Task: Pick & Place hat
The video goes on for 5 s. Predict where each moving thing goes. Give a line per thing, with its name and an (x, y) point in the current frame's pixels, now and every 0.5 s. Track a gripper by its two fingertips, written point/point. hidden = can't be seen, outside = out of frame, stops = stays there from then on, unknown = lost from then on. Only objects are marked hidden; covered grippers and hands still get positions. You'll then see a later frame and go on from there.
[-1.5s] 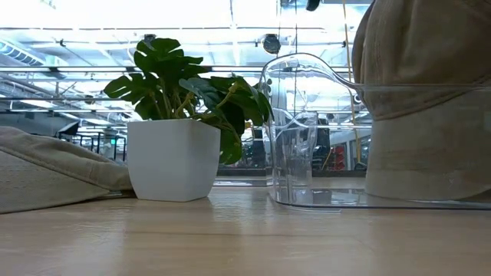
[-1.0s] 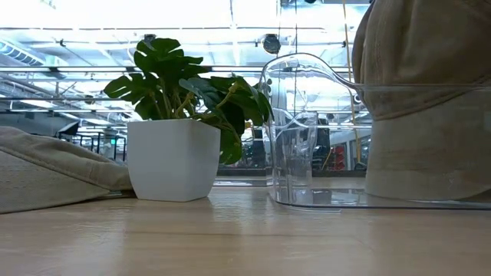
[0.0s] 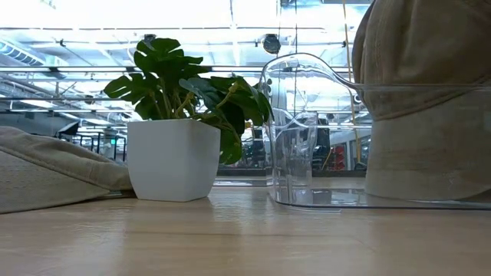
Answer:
gray baseball cap: hidden hidden hidden (299, 17) (292, 38) (285, 58) (281, 74) (282, 82) (282, 90) (281, 111) (278, 120)
robot's right gripper: outside outside outside outside outside (263, 9)/(263, 9) (263, 19)/(263, 19) (265, 41)/(265, 41) (265, 34)/(265, 34) (262, 55)/(262, 55) (263, 37)/(265, 44)

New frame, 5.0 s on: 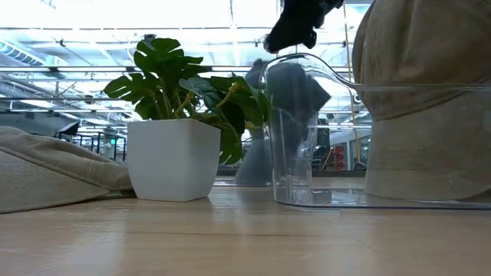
robot's left gripper: outside outside outside outside (119, 48)/(122, 49) (119, 94)/(119, 97) (144, 115)/(153, 116) (158, 134)/(175, 130) (162, 157)/(179, 155) (170, 152)/(171, 152) (170, 108)/(170, 108)
robot's right gripper: (263, 37)/(265, 44) outside outside outside outside outside outside outside stops

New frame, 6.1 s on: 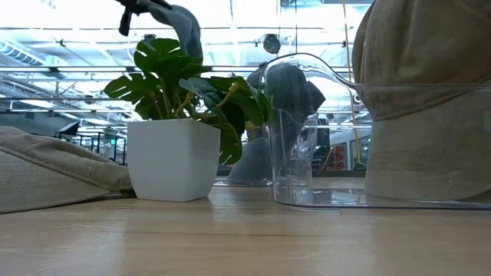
gray baseball cap: (180, 55) (175, 29) (177, 14) hidden hidden hidden hidden hidden hidden hidden hidden
robot's left gripper: (168, 9)/(169, 8) outside outside outside outside outside outside outside outside outside outside

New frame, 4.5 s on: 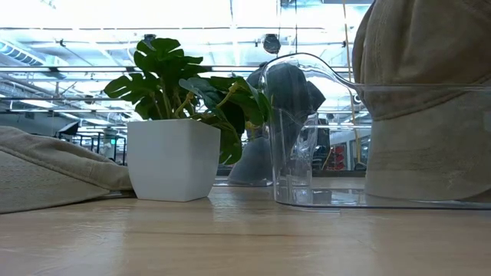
gray baseball cap: hidden hidden (238, 0) (242, 3) (248, 10) (247, 25) (232, 51) (230, 81) (235, 102) (239, 102) (239, 122)
robot's right gripper: outside outside outside outside outside outside outside (212, 25)/(212, 25) (217, 35)/(217, 36) (220, 21)/(221, 32) (217, 20)/(219, 32)

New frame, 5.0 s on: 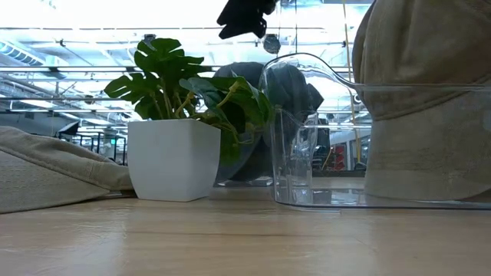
robot's right gripper: (217, 20)/(219, 32) (215, 11)/(218, 30) outside outside/(345, 4) outside outside outside outside outside outside outside

